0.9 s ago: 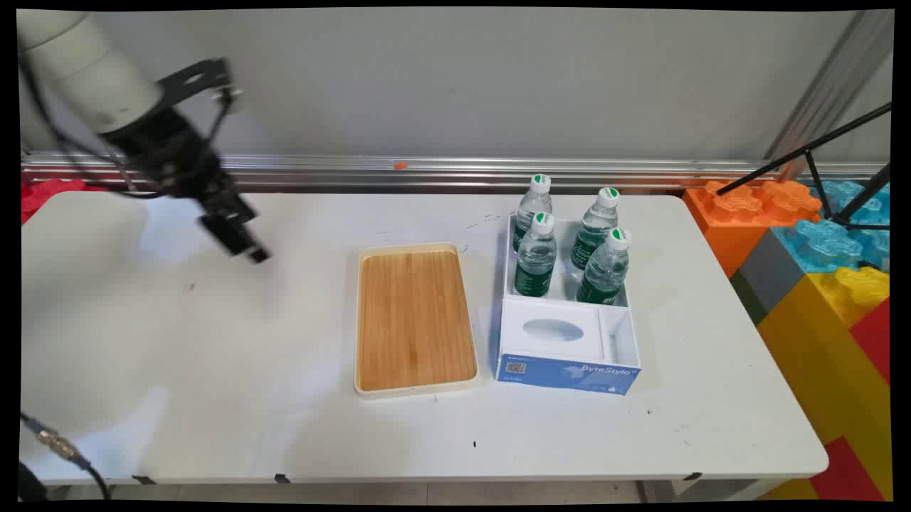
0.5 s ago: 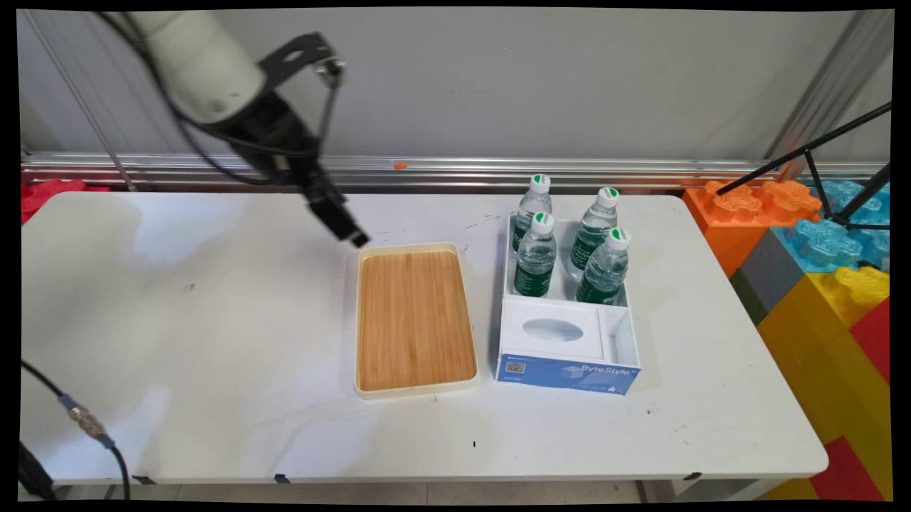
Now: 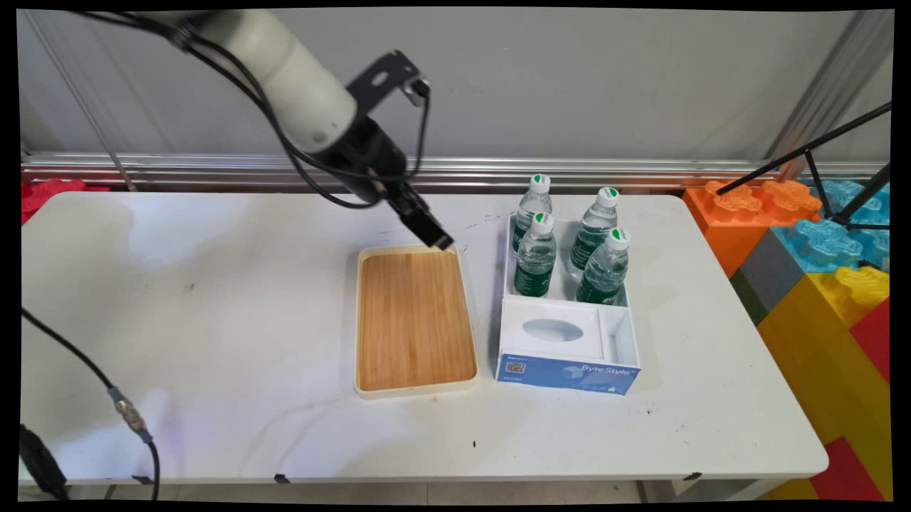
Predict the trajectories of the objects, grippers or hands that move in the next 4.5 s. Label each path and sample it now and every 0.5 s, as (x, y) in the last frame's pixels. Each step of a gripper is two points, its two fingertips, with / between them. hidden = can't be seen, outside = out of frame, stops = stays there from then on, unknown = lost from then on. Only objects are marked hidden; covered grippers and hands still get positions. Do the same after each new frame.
clear water bottle with green label: (535, 260) (535, 260) (535, 260) (535, 260) (535, 260) (538, 255) (554, 213) (527, 185) (480, 200) (431, 256)
black robot gripper: (447, 245)/(428, 210) (494, 265)/(474, 226) (513, 268)/(497, 233) (530, 271)/(518, 239) (545, 273)/(537, 244) (548, 269)/(539, 243) (567, 228)/(555, 202) (542, 200)/(532, 173) (492, 216)/(485, 188) (433, 275)/(434, 244)

